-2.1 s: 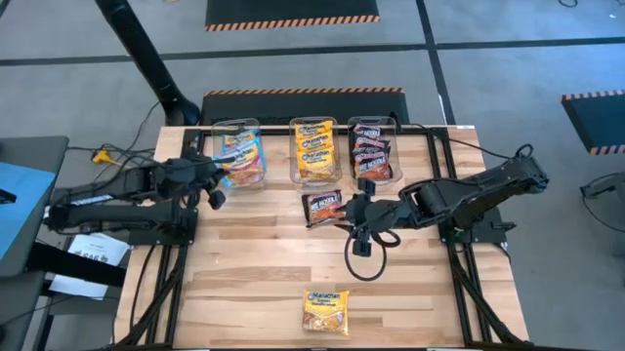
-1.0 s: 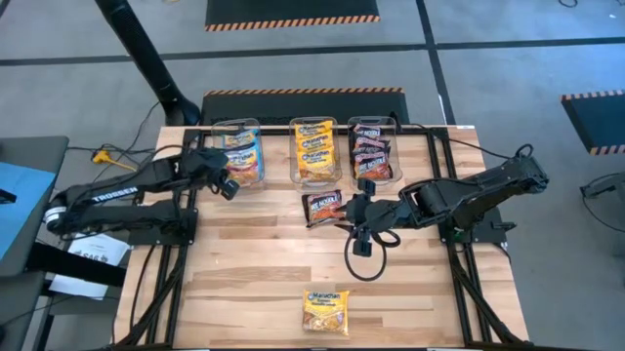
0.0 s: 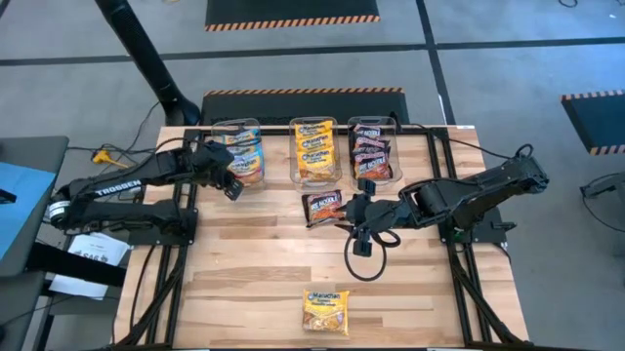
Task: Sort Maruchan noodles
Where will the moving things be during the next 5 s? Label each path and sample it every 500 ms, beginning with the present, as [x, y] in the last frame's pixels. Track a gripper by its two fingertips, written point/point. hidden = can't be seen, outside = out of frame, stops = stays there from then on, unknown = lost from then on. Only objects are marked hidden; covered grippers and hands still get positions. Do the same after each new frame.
blue Maruchan noodle packet: [242, 163] [243, 164] [242, 167] [242, 172] [242, 175] stops
robot's left gripper: [233, 173]/[239, 178] [247, 172]/[252, 177] [241, 177]/[247, 182] [243, 182]/[249, 186] [244, 183]/[250, 186] [246, 178]/[250, 182] [258, 194]/[260, 200] [259, 205]/[259, 213] stops

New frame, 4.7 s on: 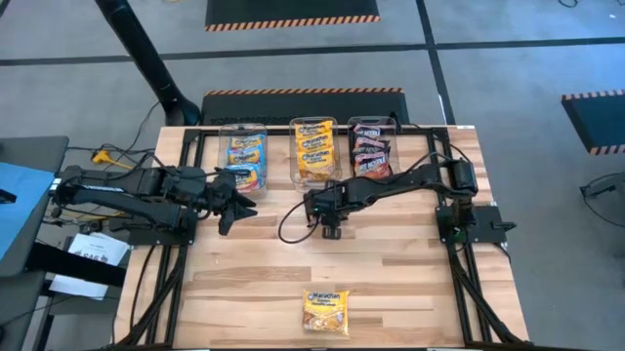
black noodle packet: [324, 208] [328, 209] [341, 214] [349, 212] [361, 194] [376, 170] stops
robot's right gripper: [325, 220]/[326, 209] [328, 220]/[328, 219] [334, 227]/[334, 227] [342, 218]/[342, 218] [367, 183]/[367, 183] [381, 152]/[381, 152] [374, 149]/[374, 149] [370, 161]/[370, 160] [370, 170]/[373, 163] [366, 171]/[370, 163] [367, 179]/[371, 173]

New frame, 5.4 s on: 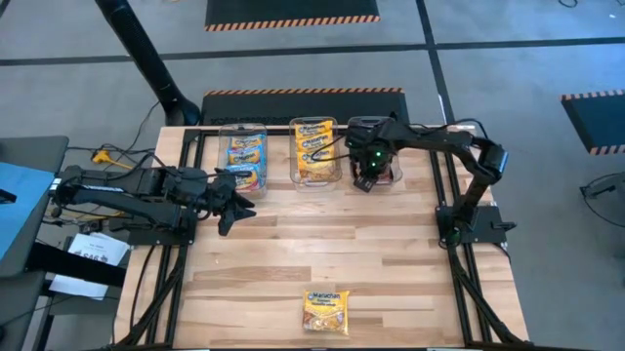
robot's right gripper: [367, 183]/[371, 178] [368, 173]/[372, 168] [367, 157]/[372, 153] [370, 169]/[375, 165] [370, 165]/[376, 161] [364, 189]/[368, 184] [356, 240]/[358, 234] [332, 277]/[332, 266] [329, 291]/[328, 276] [329, 294]/[329, 280] [329, 301]/[328, 286]

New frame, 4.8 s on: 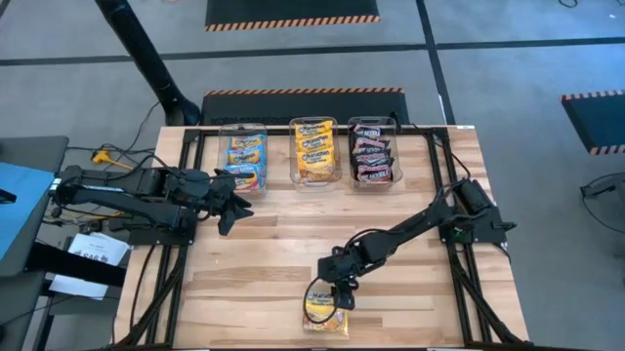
yellow Maruchan noodle packet: [325, 311] [325, 311] [325, 311] [326, 312] [328, 314] [326, 292] [318, 221] [315, 173] stops
robot's right gripper: [330, 298]/[330, 284] [329, 303]/[328, 289] [329, 306]/[328, 291] [328, 307]/[328, 293] [329, 303]/[330, 298] [329, 290]/[329, 290] [321, 211]/[321, 211] [321, 147]/[321, 147] [319, 152]/[319, 152] [318, 160]/[318, 160] [318, 164]/[318, 157]

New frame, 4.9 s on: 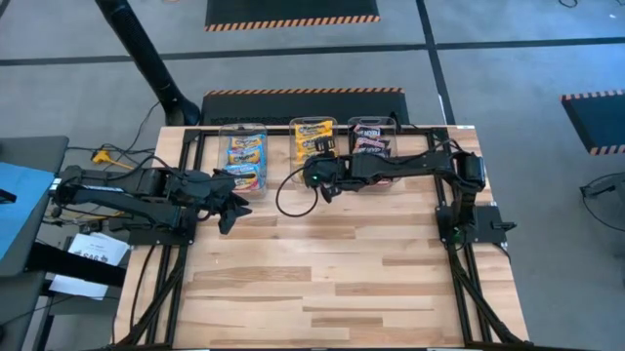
robot's left gripper: [250, 204]/[252, 211] [250, 204]/[252, 211] [250, 204]/[252, 211] [250, 204]/[252, 211] [250, 204]/[252, 211] [250, 205]/[252, 212] [238, 198]/[239, 205] [235, 195]/[235, 203] [246, 211]/[244, 218] stops
robot's right gripper: [318, 163]/[318, 158] [320, 159]/[320, 151] [321, 160]/[322, 153] [327, 169]/[328, 162] [329, 169]/[330, 162] [330, 174]/[331, 166] [348, 173]/[350, 164] [366, 191]/[367, 182] [371, 205]/[371, 197] [371, 222]/[371, 213] [379, 228]/[377, 220]

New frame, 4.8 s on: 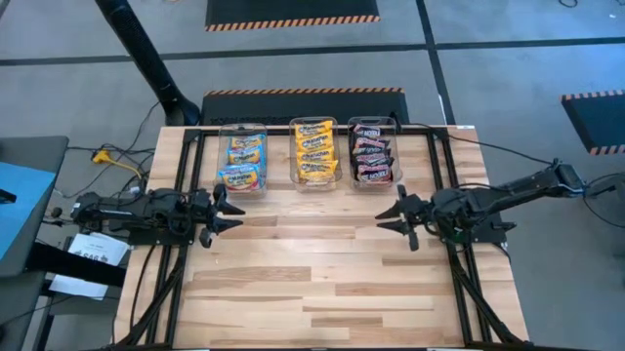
robot's right gripper: [376, 225]/[375, 218] [384, 227]/[382, 219] [391, 225]/[389, 218] [389, 218]/[388, 211] stops

